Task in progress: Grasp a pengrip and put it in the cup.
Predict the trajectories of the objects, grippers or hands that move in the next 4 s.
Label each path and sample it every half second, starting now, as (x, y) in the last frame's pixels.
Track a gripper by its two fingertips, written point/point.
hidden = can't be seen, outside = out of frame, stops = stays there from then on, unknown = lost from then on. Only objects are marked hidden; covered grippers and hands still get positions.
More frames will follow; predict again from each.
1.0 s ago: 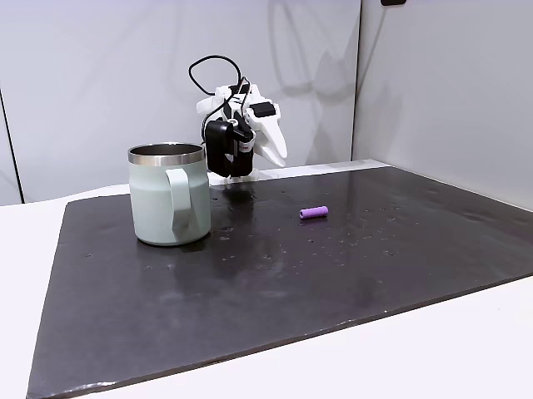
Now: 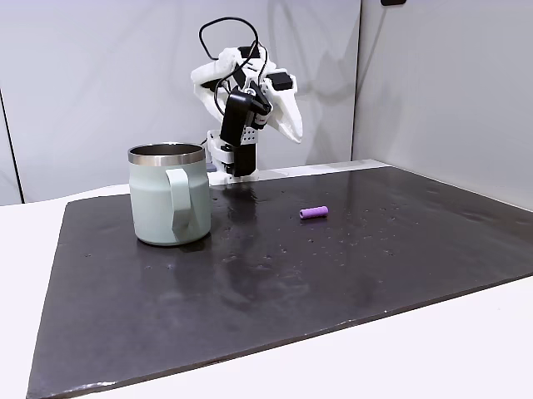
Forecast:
purple pen grip: (314, 213) (314, 213) (314, 213) (314, 213) (310, 169) (305, 126) (286, 88) (207, 78) hidden
white robot gripper: (301, 136)/(299, 142) (308, 161)/(303, 163) (316, 187)/(308, 185) (323, 213)/(312, 206) (317, 169)/(308, 164) (311, 126)/(303, 122) (290, 88)/(285, 87) (210, 78)/(208, 80) (166, 50)/(175, 78)

